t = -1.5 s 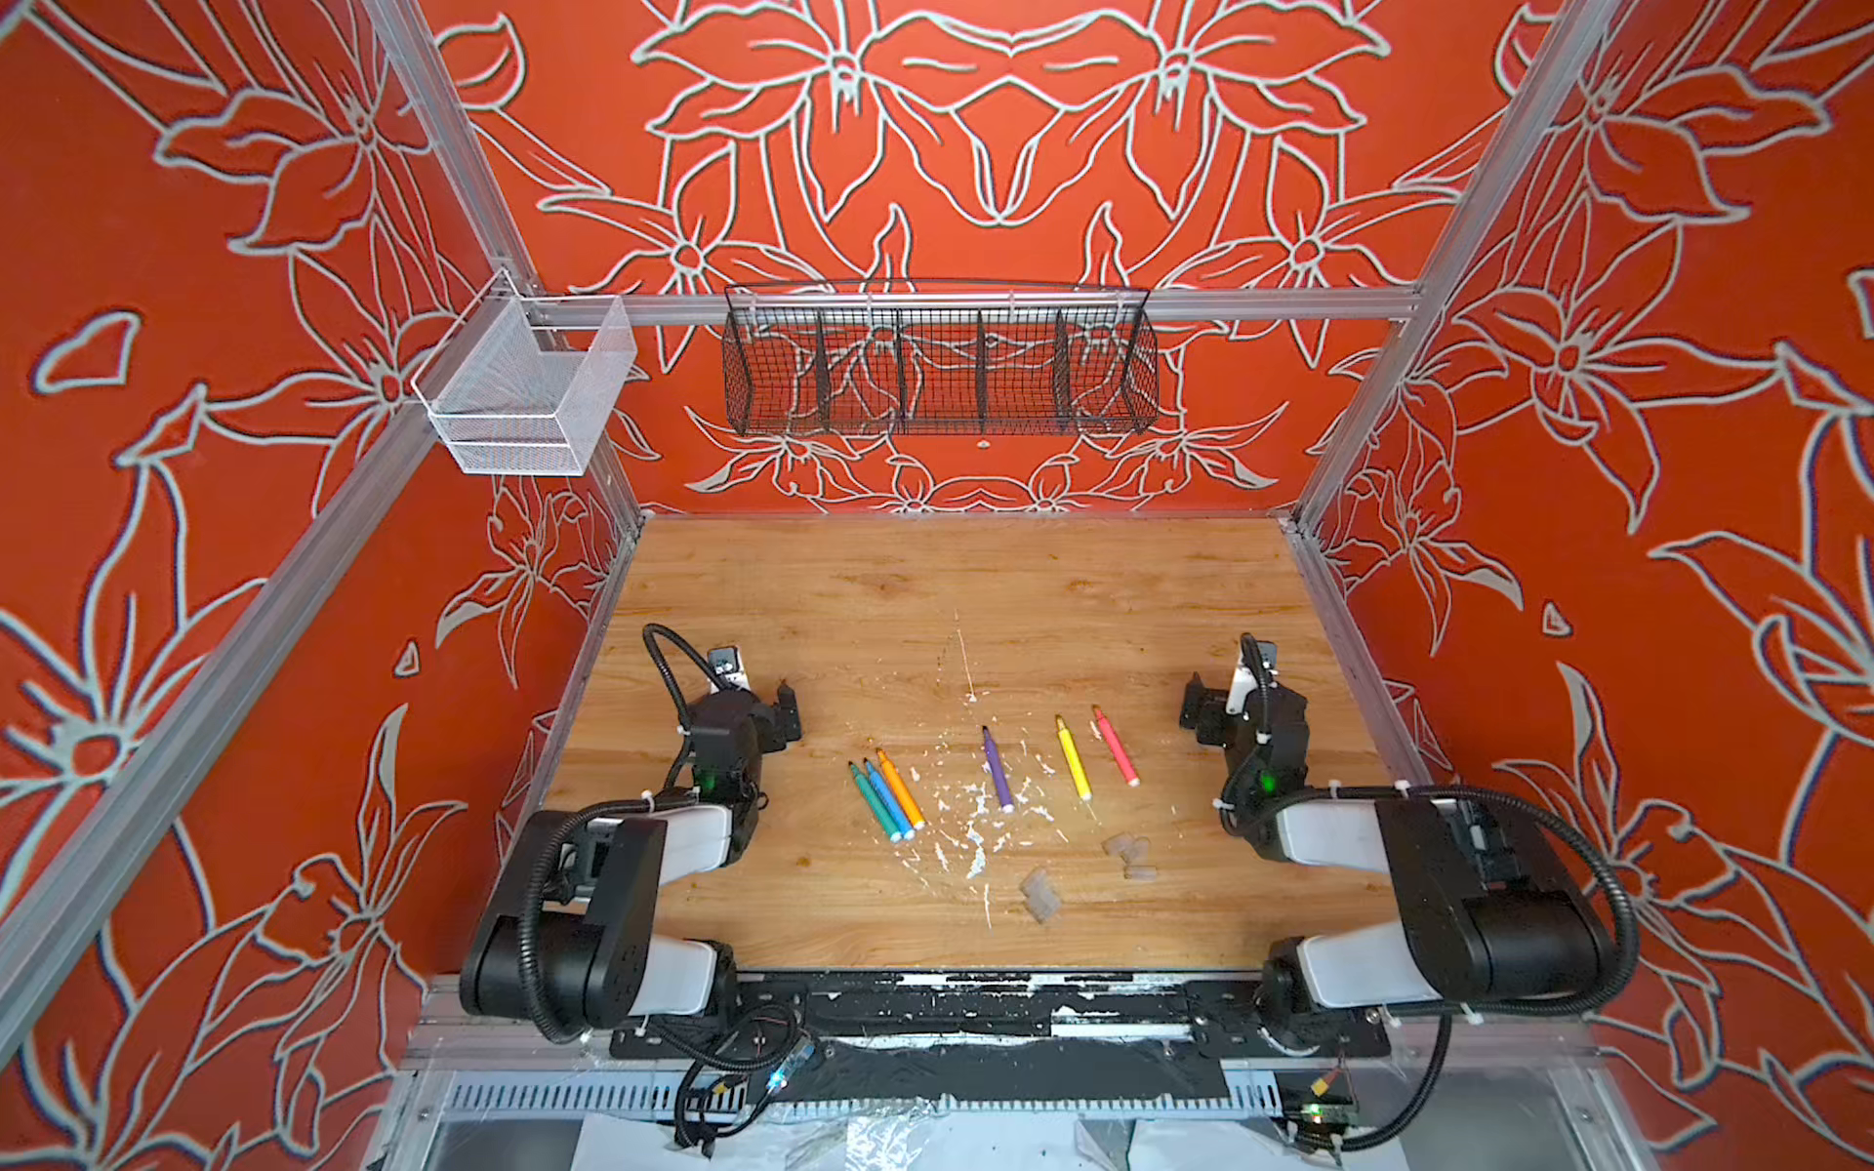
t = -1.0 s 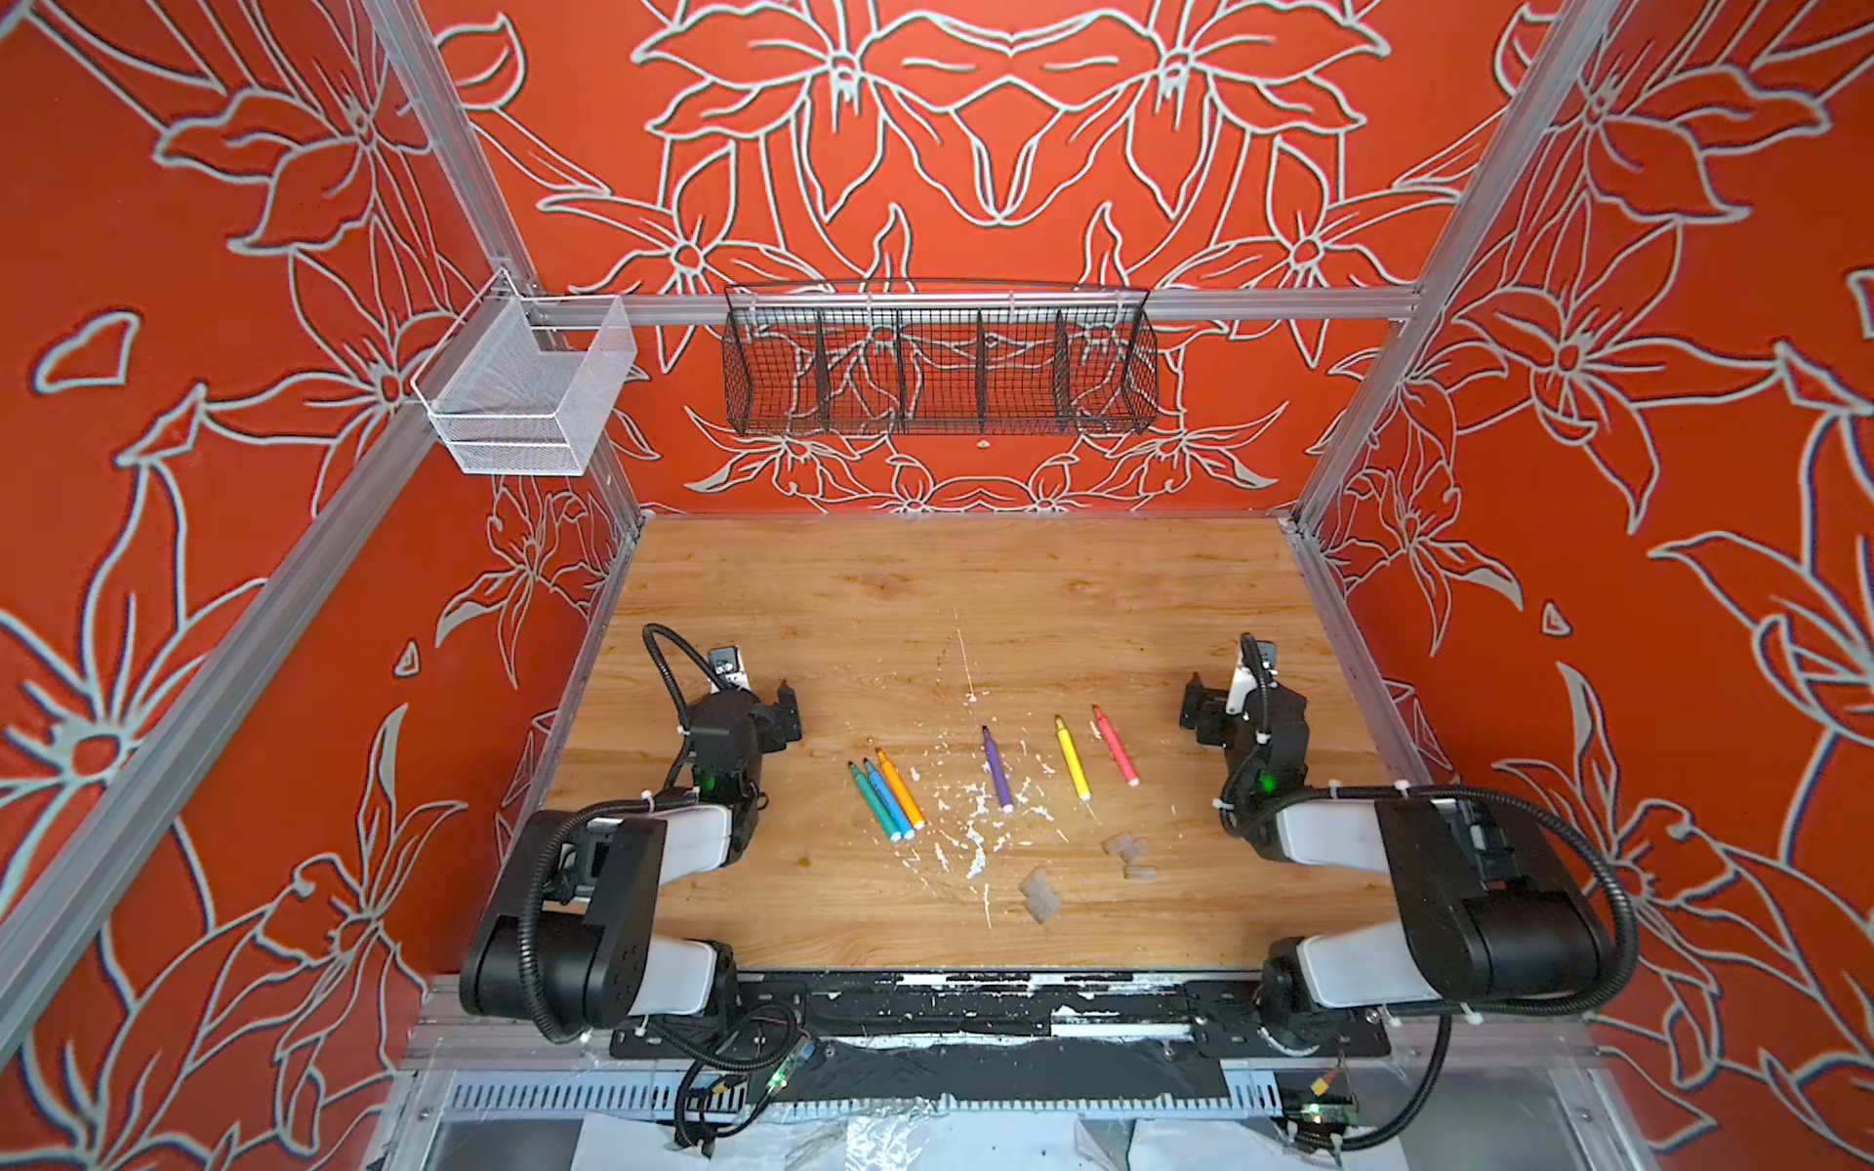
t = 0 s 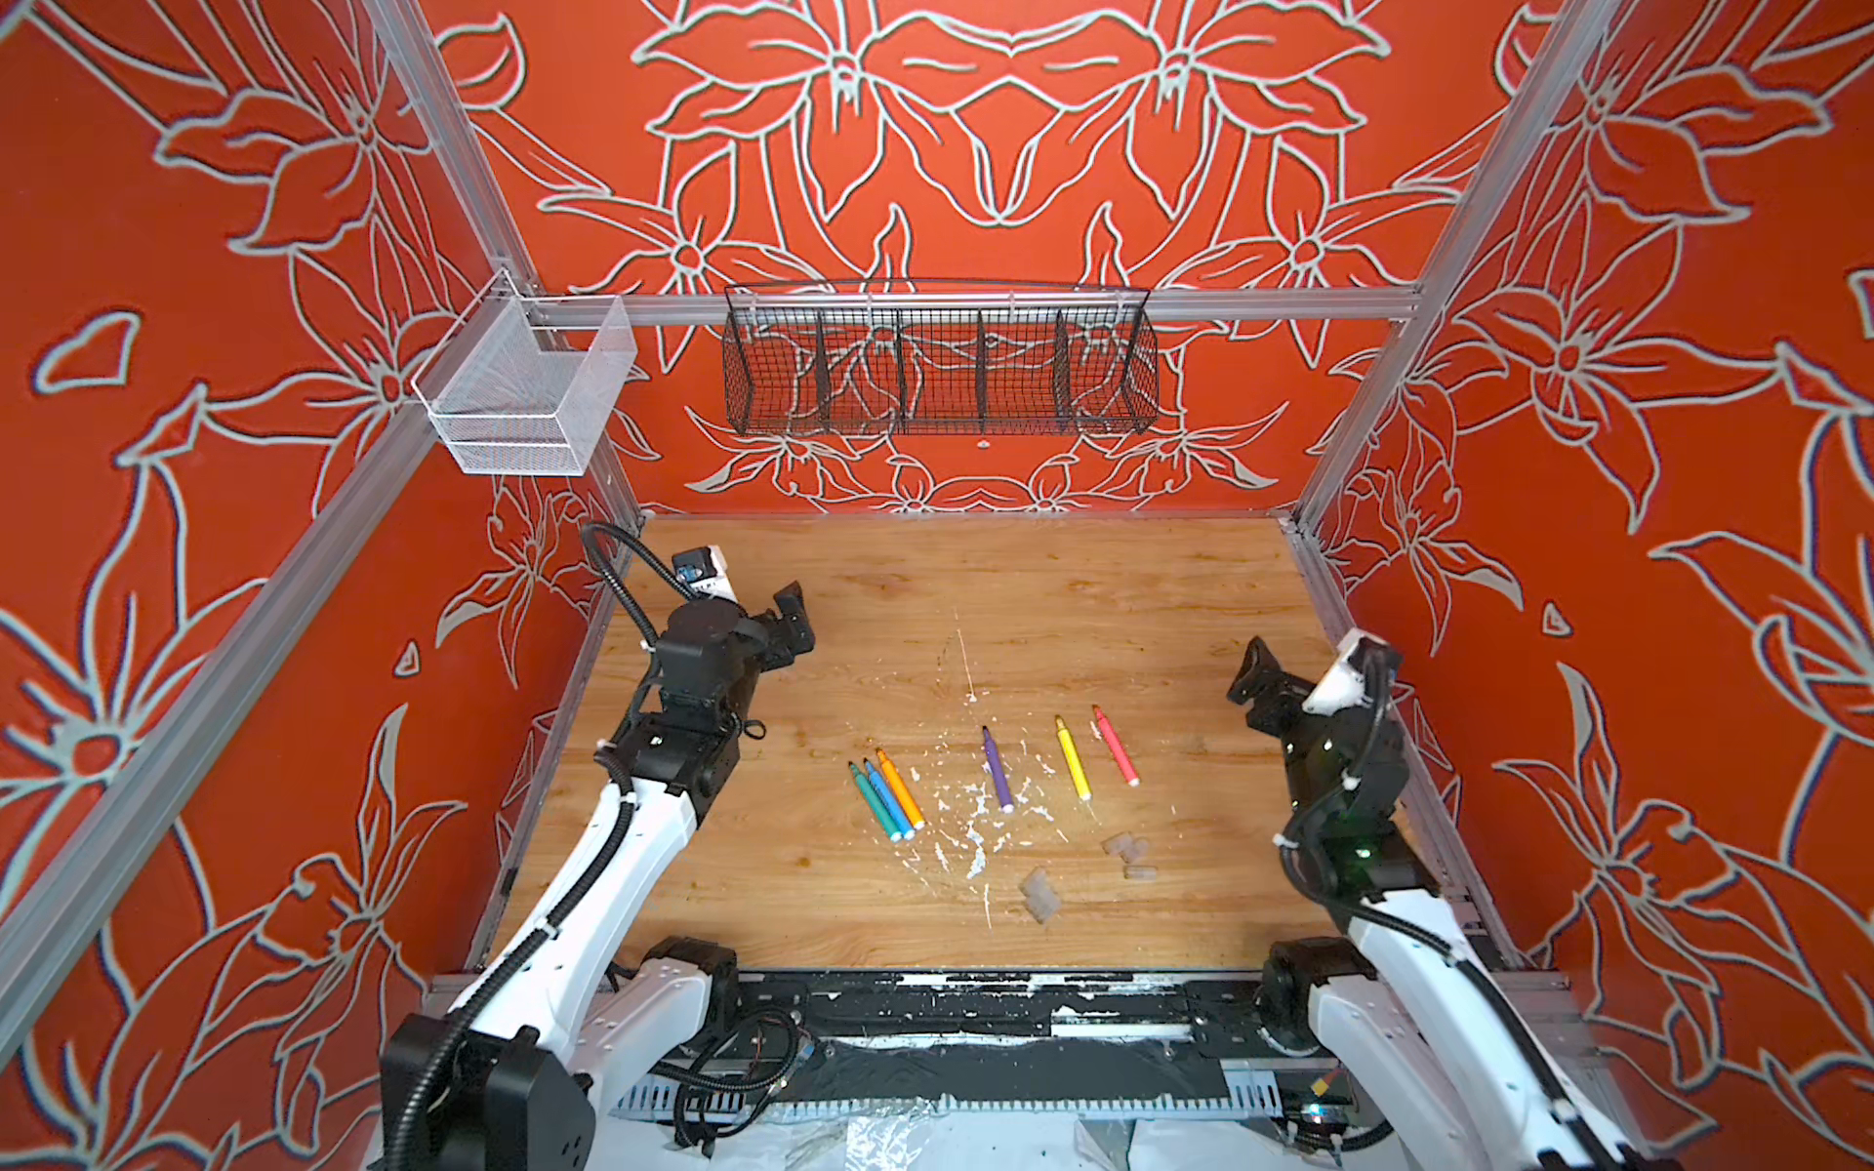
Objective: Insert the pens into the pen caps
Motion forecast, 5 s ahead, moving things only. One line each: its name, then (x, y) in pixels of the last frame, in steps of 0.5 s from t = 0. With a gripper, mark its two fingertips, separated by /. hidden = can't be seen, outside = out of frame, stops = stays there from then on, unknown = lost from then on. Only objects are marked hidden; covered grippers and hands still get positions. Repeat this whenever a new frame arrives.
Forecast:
orange pen: (899, 787) (899, 787) (899, 787) (900, 787) (904, 787) (907, 787) (920, 782) (962, 759) (994, 748) (1010, 749) (1013, 749)
robot's left gripper: (721, 609)/(795, 590) (698, 715)/(757, 669) (767, 735)/(817, 705) (882, 757)/(911, 749) (878, 785)/(909, 776) (891, 790)/(915, 784) (913, 783)/(921, 781) (977, 724)/(984, 723) (998, 733)/(1004, 736) (1011, 746)/(1016, 751) (1014, 744)/(1019, 749)
robot's right gripper: (1251, 640)/(1325, 667) (1221, 646)/(1286, 668) (1180, 660)/(1233, 681) (1182, 669)/(1236, 687) (1183, 674)/(1237, 691) (1187, 673)/(1241, 691) (1190, 674)/(1242, 691) (1165, 662)/(1206, 683) (1120, 658)/(1159, 665) (1027, 704)/(1061, 697) (1005, 712)/(1038, 700)

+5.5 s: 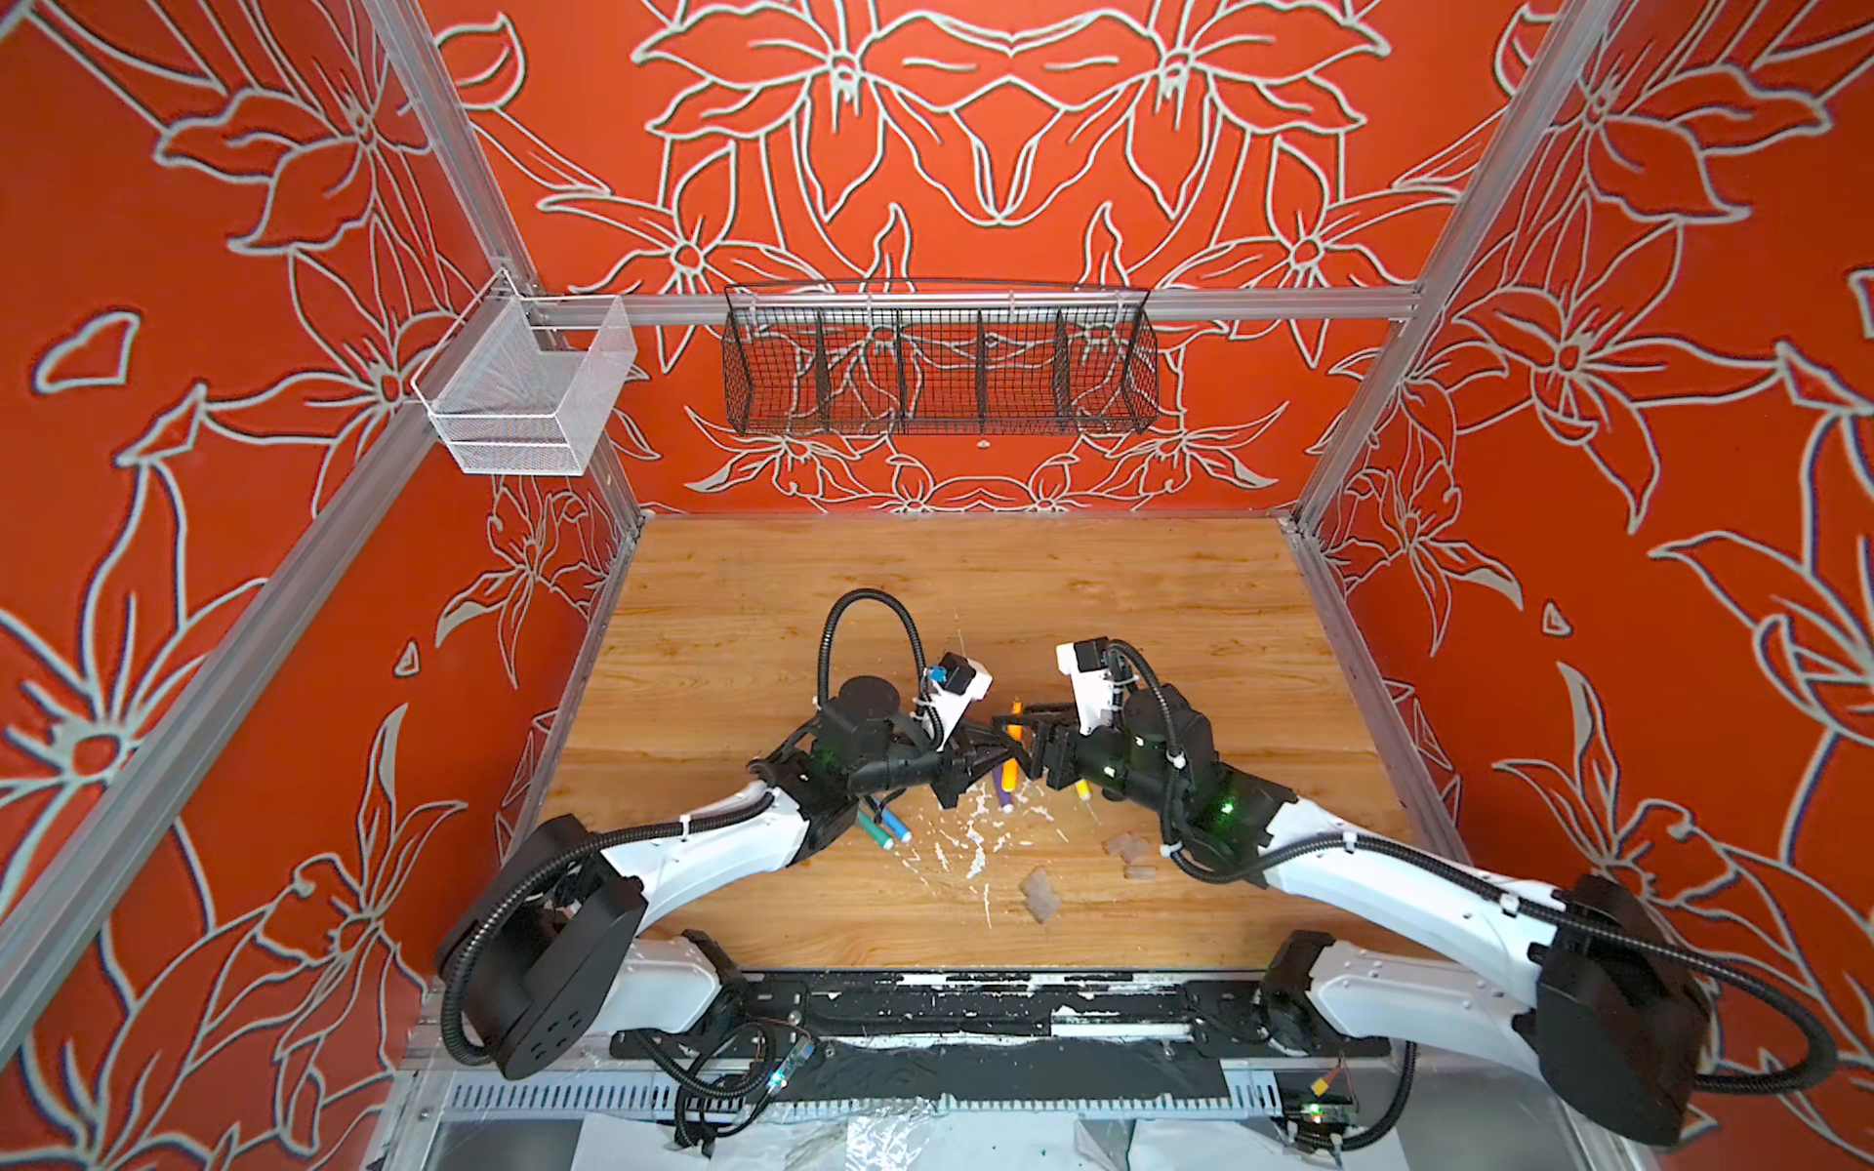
orange pen: (1013, 749) (1010, 749) (1010, 749) (1010, 749) (1008, 749) (1005, 749) (982, 725) (946, 706) stops
robot's left gripper: (1014, 742)/(1018, 748) (1012, 743)/(1016, 748) (1012, 742)/(1016, 747) (1011, 742)/(1015, 747) (1007, 738)/(1018, 752) (1018, 748)/(1023, 755) (984, 714)/(990, 718) (953, 698)/(961, 700) stops
robot's right gripper: (991, 725)/(1021, 715) (990, 725)/(1006, 720) (994, 723)/(1005, 719) (992, 723)/(1008, 718) (995, 723)/(1002, 721) (995, 730)/(1002, 728) (1006, 723)/(1031, 713) (1068, 707)/(1110, 709) (1069, 696)/(1113, 704) (1063, 696)/(1098, 700) (1056, 810)/(1079, 809)

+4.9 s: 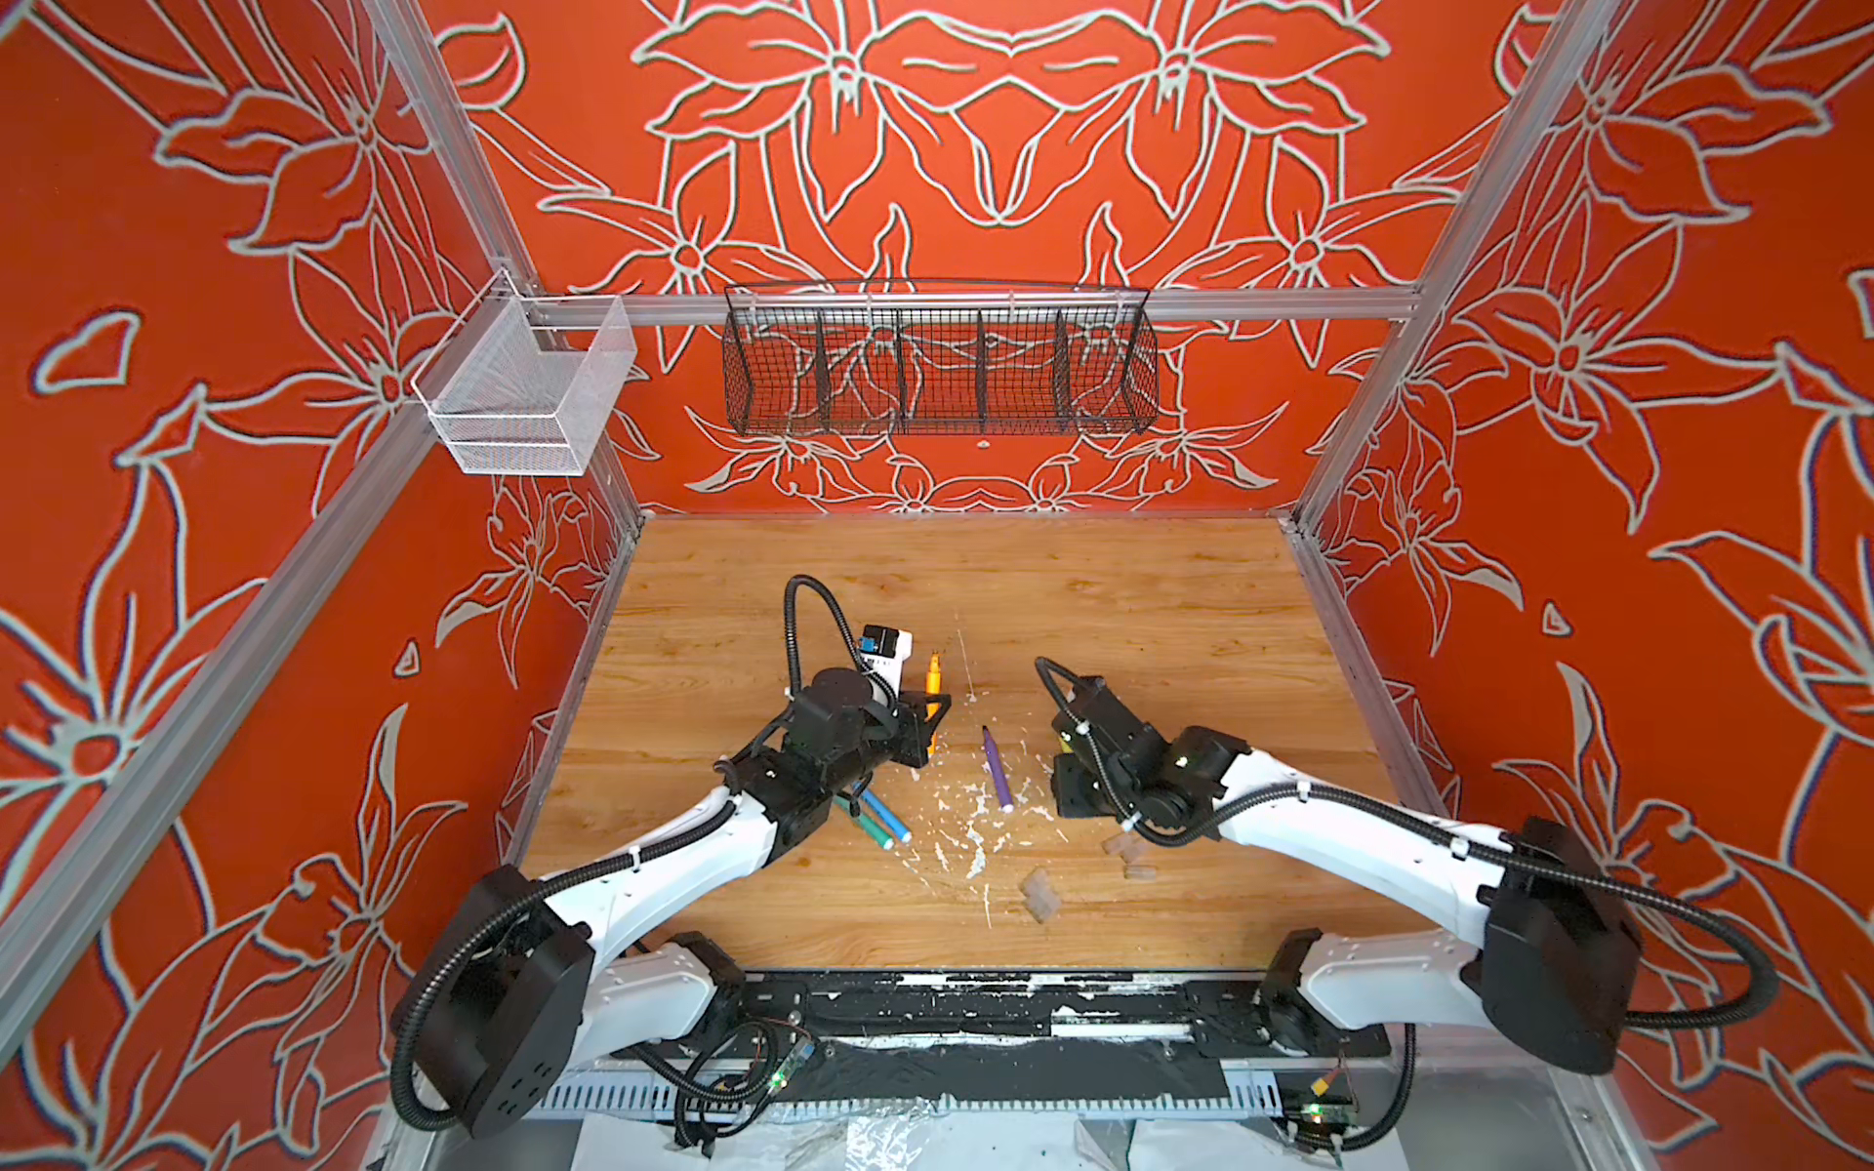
robot's right gripper: (1054, 783)/(1081, 783) (1104, 842)/(1128, 842) (1108, 854)/(1136, 854) (1101, 844)/(1128, 845) (1098, 836)/(1127, 837) (1093, 844)/(1122, 844) (1079, 817)/(1107, 818) (1037, 795)/(1064, 795) (1039, 801)/(1065, 800) (1049, 809)/(1076, 809) (1041, 802)/(1058, 802)

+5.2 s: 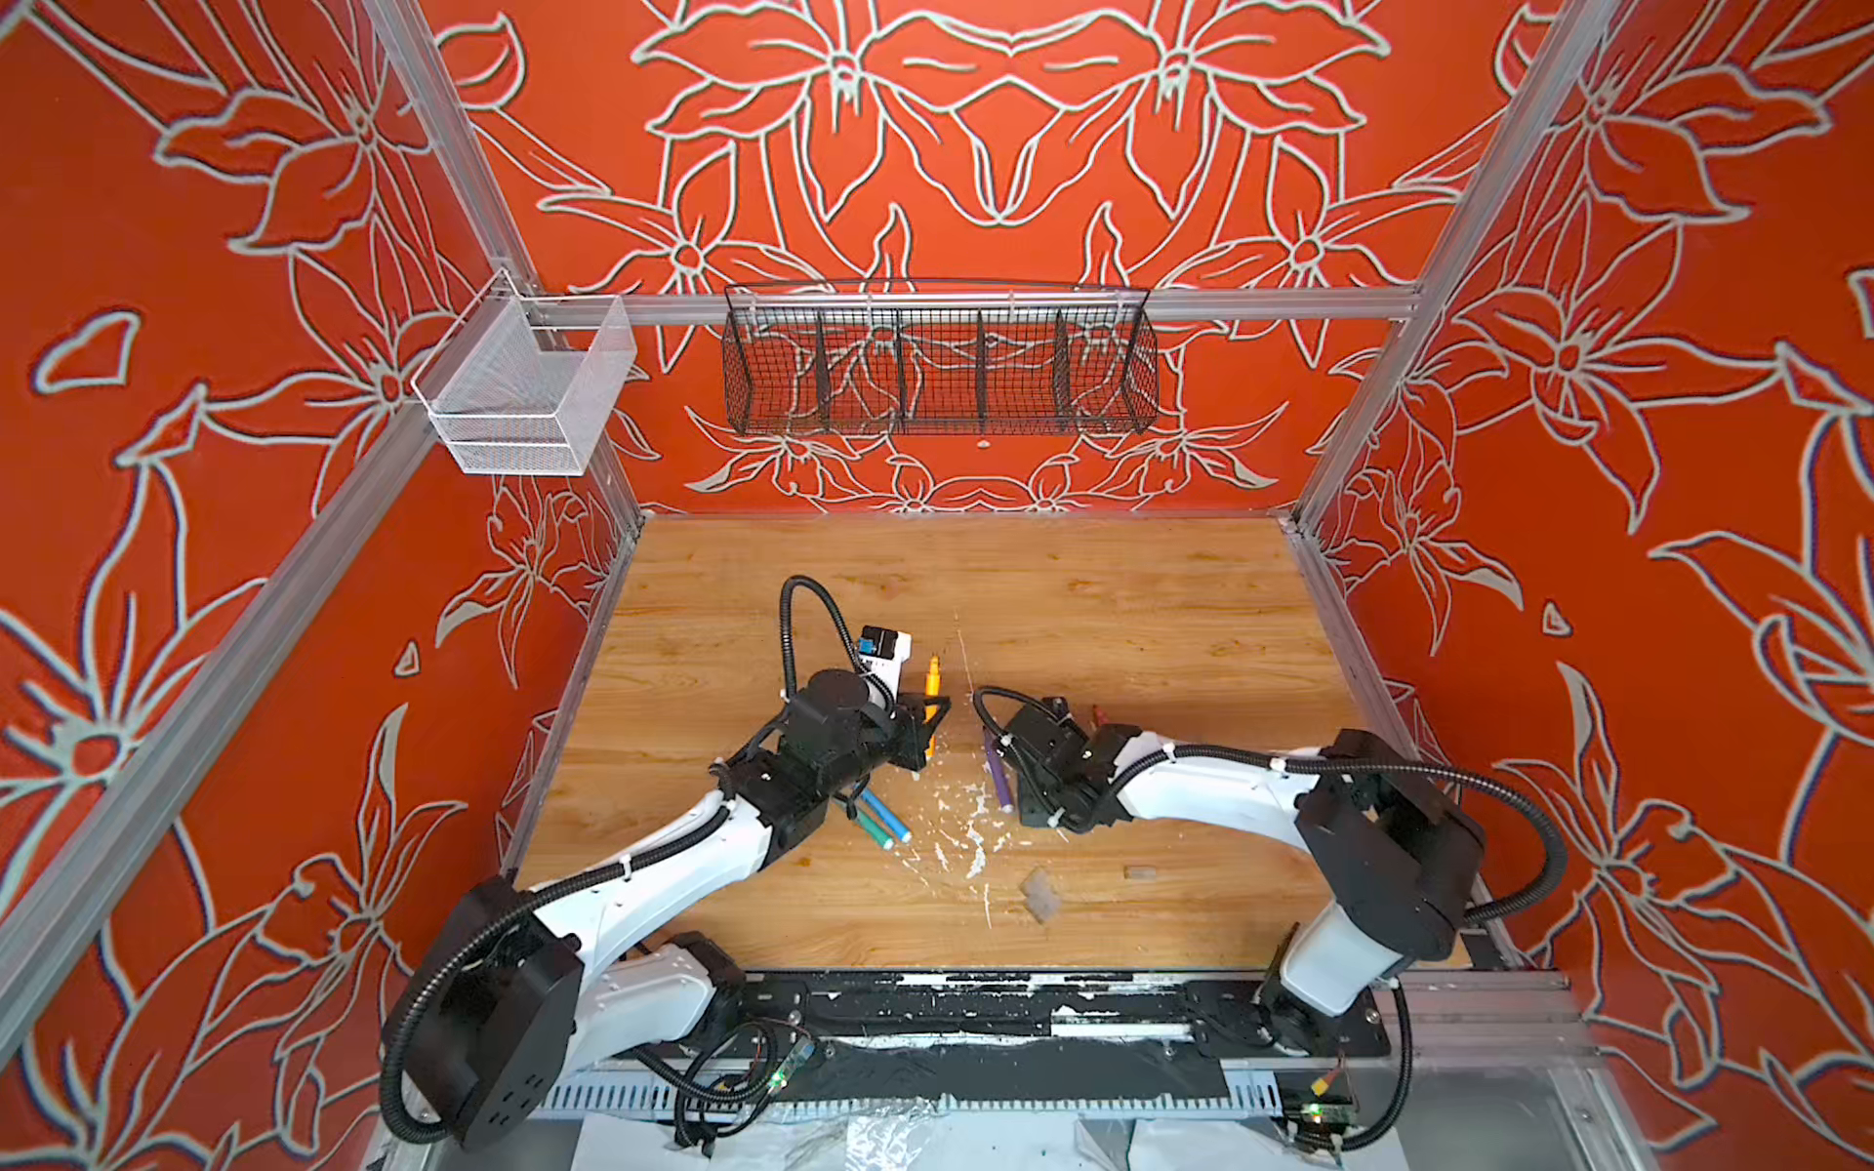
orange pen: (931, 708) (917, 714) (937, 713) (961, 721) (981, 737) (1000, 756) (1003, 761) (995, 755) (975, 752) (960, 749) (954, 751)
clear pen cap: hidden hidden hidden (1063, 667) (1053, 672) (1037, 679) (1023, 684) (1010, 688) (984, 688) (966, 685) (959, 689)
robot's left gripper: (938, 701)/(945, 702) (923, 705)/(930, 706) (949, 708)/(955, 710) (976, 717)/(981, 719) (1013, 748)/(1018, 752) (1025, 762)/(1029, 766) (1024, 760)/(1028, 764) (1009, 749)/(1014, 753) (991, 744)/(994, 747) (978, 739)/(981, 742) (971, 739)/(974, 743)
robot's right gripper: (1041, 802)/(1058, 802) (1046, 803)/(1057, 803) (1048, 772)/(1059, 773) (1063, 687)/(1074, 689) (1055, 684)/(1063, 684) (1037, 680)/(1042, 679) (1024, 683)/(1029, 683) (1003, 690)/(1008, 690) (976, 687)/(981, 687) (957, 688)/(961, 686) (944, 739)/(959, 725)

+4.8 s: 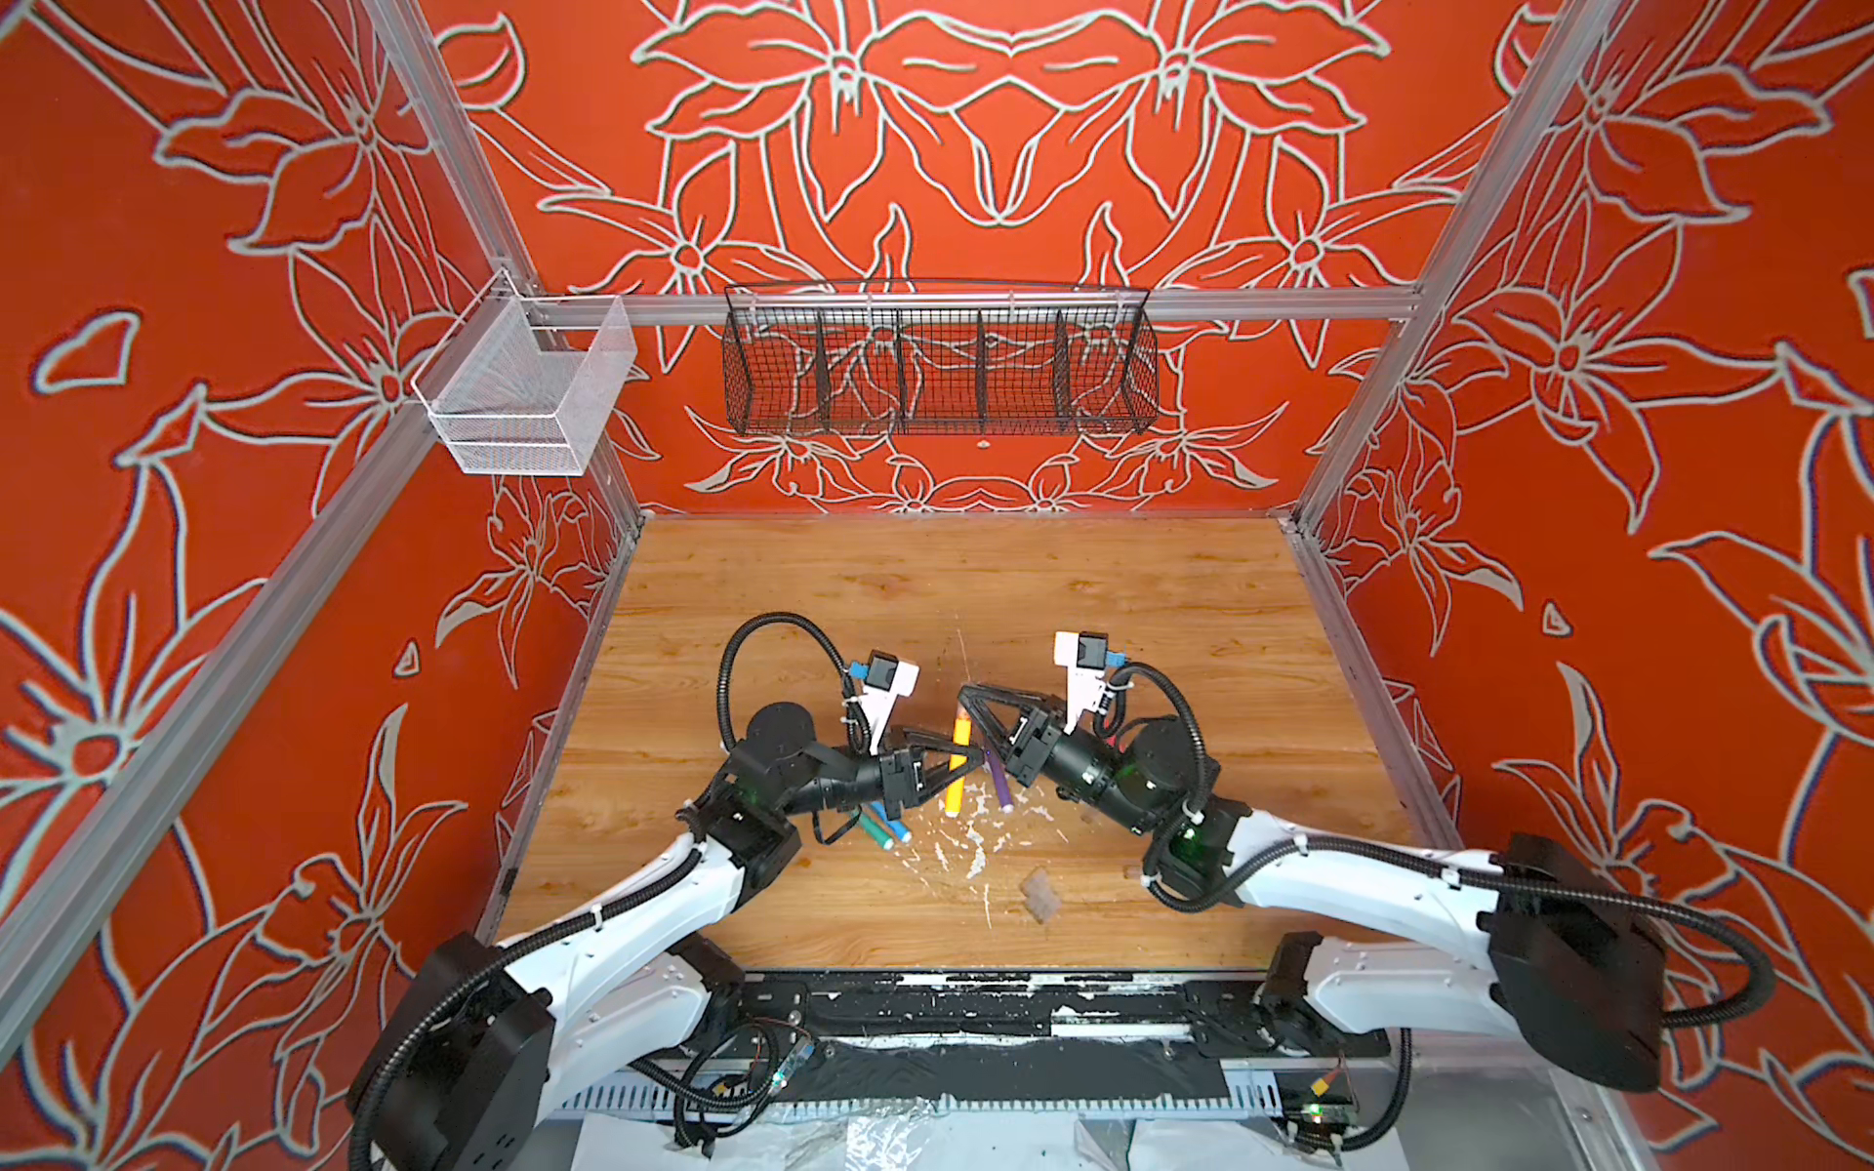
orange pen: (957, 758) (949, 741) (960, 747) (962, 748) (961, 750) (949, 751) (951, 739) (946, 738) (858, 714) (876, 714) (884, 723)
clear pen cap: (963, 694) (952, 682) (966, 691) (971, 693) (972, 694) (961, 695) (966, 683) (963, 682) (843, 667) hidden hidden
robot's left gripper: (976, 749)/(979, 753) (965, 734)/(969, 738) (980, 740)/(984, 745) (982, 743)/(987, 748) (981, 745)/(985, 750) (963, 739)/(969, 744) (967, 718)/(972, 721) (960, 714)/(966, 717) (861, 706)/(868, 703) (879, 704)/(887, 701) (886, 721)/(894, 719)
robot's right gripper: (957, 700)/(960, 697) (995, 691)/(1025, 676) (947, 677)/(975, 669) (949, 665)/(967, 662) (947, 672)/(955, 672) (937, 681)/(946, 681) (942, 664)/(951, 663) (937, 660)/(946, 660) (1021, 693)/(1071, 692) (1096, 701)/(1166, 701) (1204, 723)/(1281, 744)

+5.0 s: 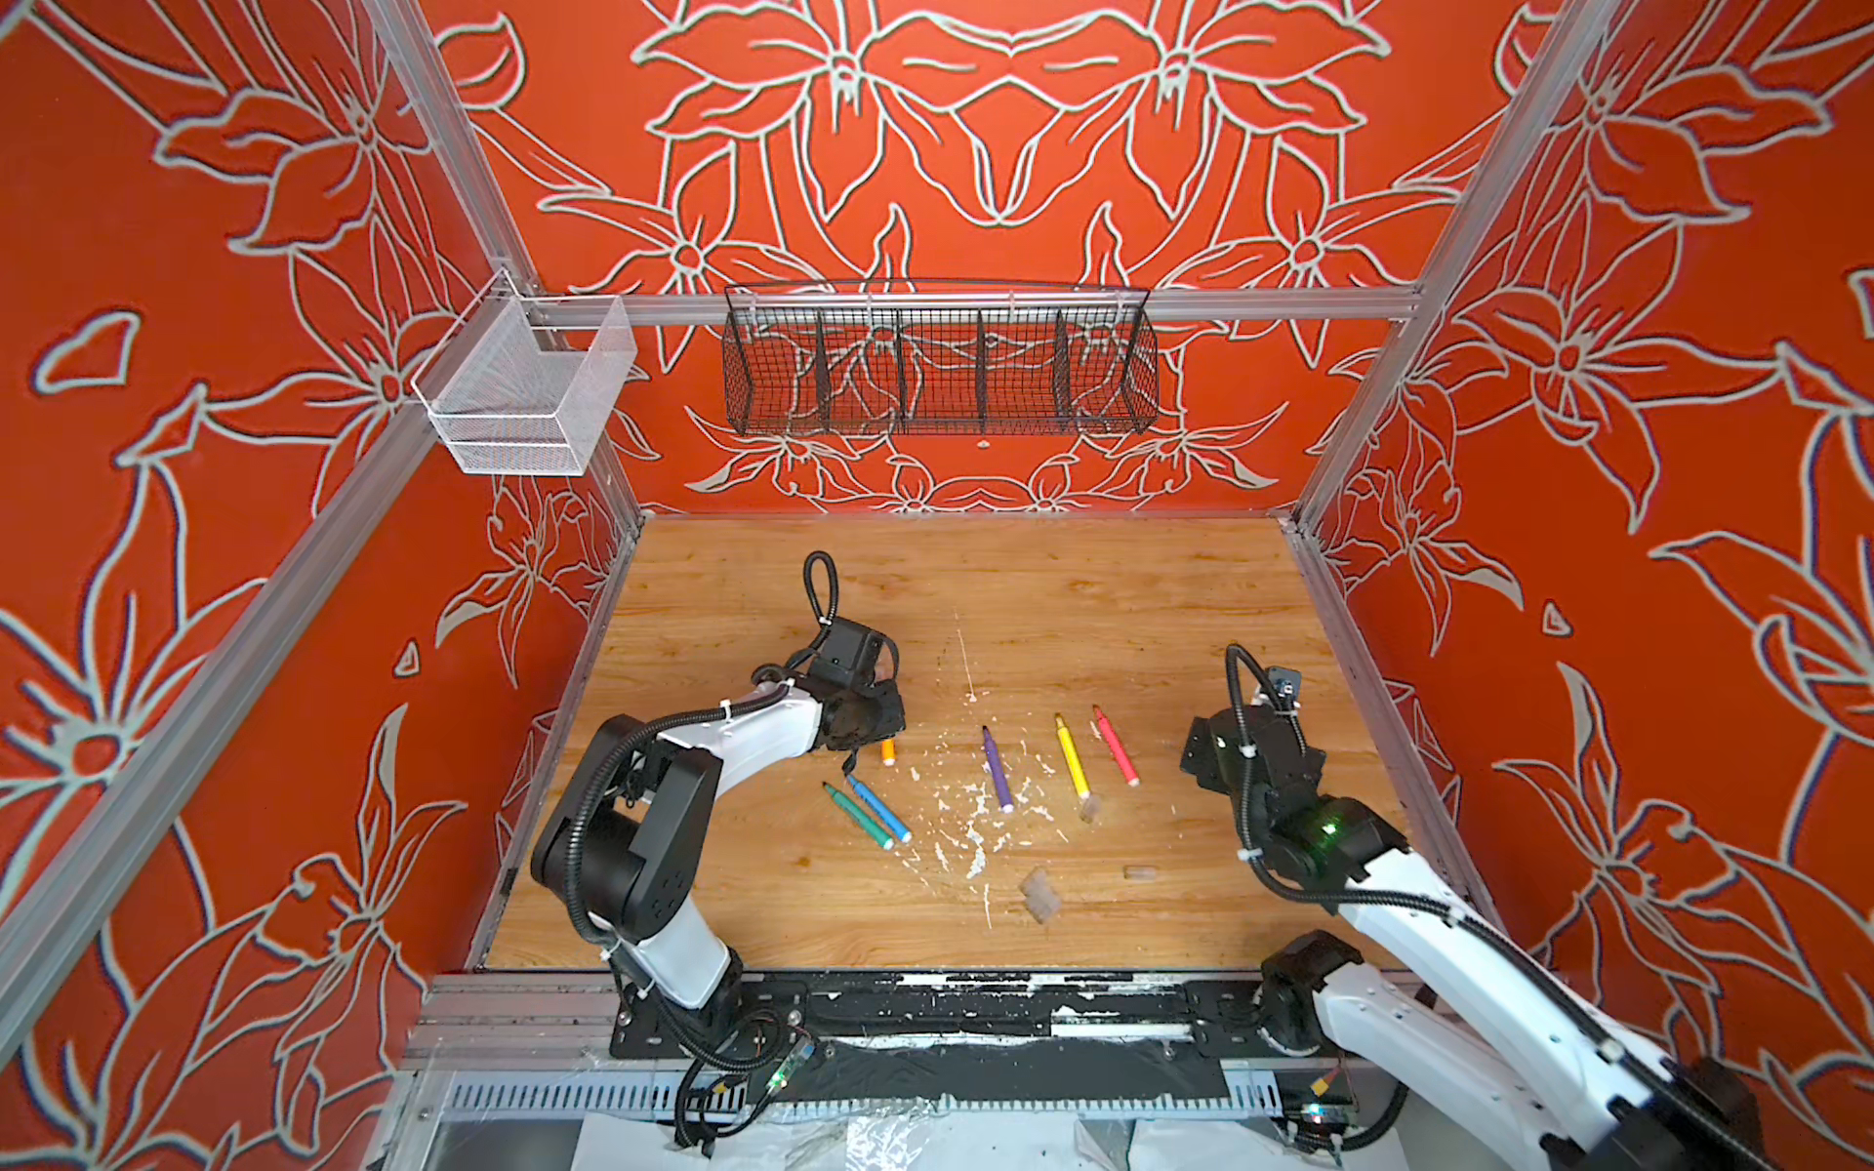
orange pen: (884, 723) (893, 732) (921, 727) (931, 726) stops
robot's left gripper: (886, 721)/(894, 719) (884, 726)/(900, 722) (870, 725)/(900, 718) (801, 697)/(866, 661) (780, 763)/(831, 724) (805, 804)/(856, 762) (830, 810)/(880, 772) (850, 793)/(881, 771) (862, 797)/(889, 779) (889, 782)/(906, 771) (881, 780)/(907, 766)

